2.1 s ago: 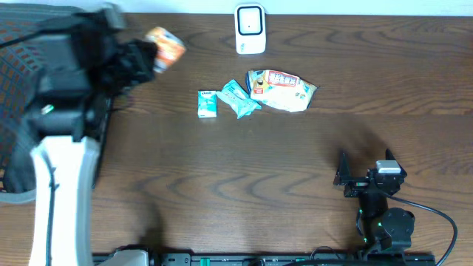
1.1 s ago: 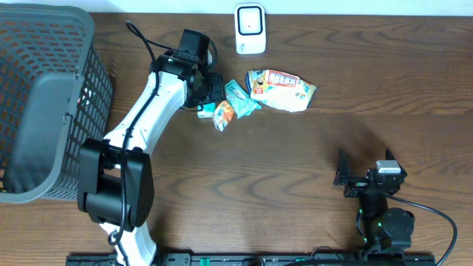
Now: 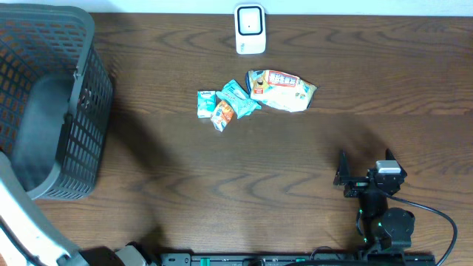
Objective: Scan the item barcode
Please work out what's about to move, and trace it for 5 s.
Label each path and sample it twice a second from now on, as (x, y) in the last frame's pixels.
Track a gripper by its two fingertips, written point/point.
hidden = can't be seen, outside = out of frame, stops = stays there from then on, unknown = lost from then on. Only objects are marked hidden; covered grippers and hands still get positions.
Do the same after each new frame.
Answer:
robot's left gripper: outside outside/(1, 98) (2, 123)/(24, 94) (10, 125)/(27, 89) (28, 94)/(52, 65) (52, 102)/(80, 79) (68, 105)/(93, 84) (63, 96)/(88, 75) (67, 100)/(88, 82) (50, 122)/(63, 108) (51, 143)/(72, 116)

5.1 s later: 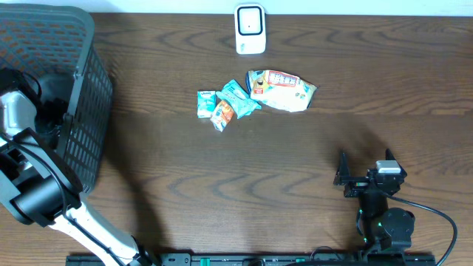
dark green box with white ring: (56, 129) (56, 129) (57, 129) (58, 129) (58, 129) hidden hidden hidden (59, 106) (86, 42) (165, 56)
robot's left gripper: (54, 146)/(74, 118) (60, 143)/(74, 123) (21, 113)/(36, 88) (12, 118)/(33, 85) (50, 135)/(74, 110) (50, 139)/(73, 117) (53, 139)/(73, 121) (54, 138)/(72, 122) (21, 110)/(37, 93) (33, 41)/(52, 24) (195, 69)/(215, 64)

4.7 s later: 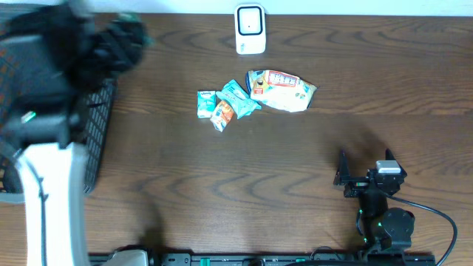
dark green box with white ring: (133, 31) (186, 73) (239, 114) (260, 131) stops
large cream snack bag: (281, 90) (281, 90) (281, 90) (281, 90) (281, 90) (281, 90) (281, 90) (281, 90) (281, 90) (282, 89) (289, 82)
robot's left gripper: (118, 38)/(138, 28) (233, 99)/(252, 98) (244, 122)/(271, 124) (179, 82)/(217, 78) (124, 114)/(165, 106) stops
robot's right gripper: (343, 151)/(384, 150) (343, 151)/(384, 150) (343, 151)/(384, 150) (343, 151)/(384, 150) (343, 151)/(384, 150) (336, 157)/(370, 138) (377, 119)/(437, 100) (318, 40)/(355, 22) (271, 71)/(299, 52) (276, 105)/(295, 78) (289, 96)/(290, 94)

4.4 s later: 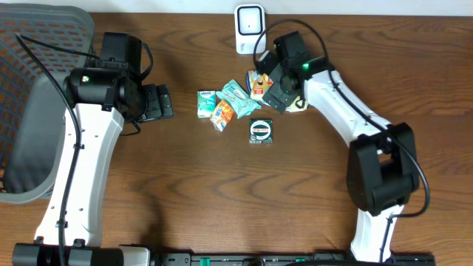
large cream snack bag: (281, 90) (288, 83) (295, 76) (302, 69) (314, 89) (328, 98) (327, 98) (327, 98) (335, 101) (342, 102) (340, 98)
robot's right gripper: (274, 100)/(295, 74) (286, 104)/(294, 91) (282, 93)/(282, 92) (299, 84)/(299, 84) (313, 98)/(316, 101) (344, 81)/(352, 87) (324, 90)/(324, 90) (312, 89)/(312, 89) (346, 102)/(346, 102) (339, 76)/(347, 75) (298, 83)/(301, 83)

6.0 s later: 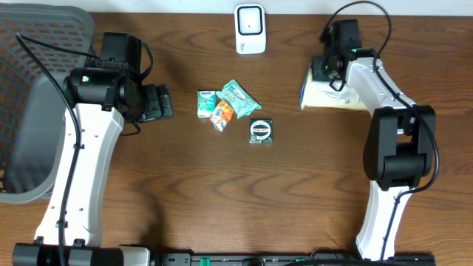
large cream snack bag: (336, 89) (329, 92) (322, 96) (321, 99) (324, 98) (321, 103) (321, 103) (319, 103) (315, 107) (311, 110) (309, 112)
robot's right gripper: (316, 70)/(323, 70) (283, 74)/(289, 73) (324, 77)/(331, 76) (327, 121)/(329, 120) (329, 50)/(336, 49) (298, 90)/(303, 90) (332, 70)/(341, 69) (317, 120)/(324, 119) (332, 62)/(354, 60) (337, 91)/(363, 92) (319, 98)/(334, 101)

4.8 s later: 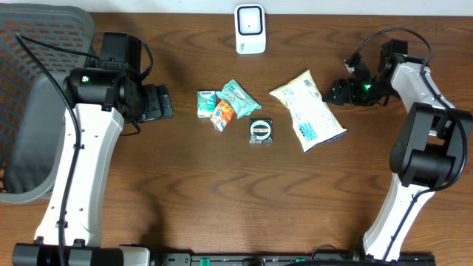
large cream snack bag: (309, 112) (308, 112) (300, 112) (294, 77) (266, 53) (273, 48) (292, 47) (305, 55) (311, 77) (316, 100) (319, 113)
robot's right gripper: (325, 98)/(344, 100) (318, 98)/(333, 100) (307, 115)/(314, 115) (300, 84)/(301, 84) (276, 53)/(276, 53) (278, 51)/(278, 51) (285, 53)/(285, 53) (342, 61)/(342, 61) (357, 97)/(357, 97) (320, 114)/(333, 109) (336, 68)/(371, 66)

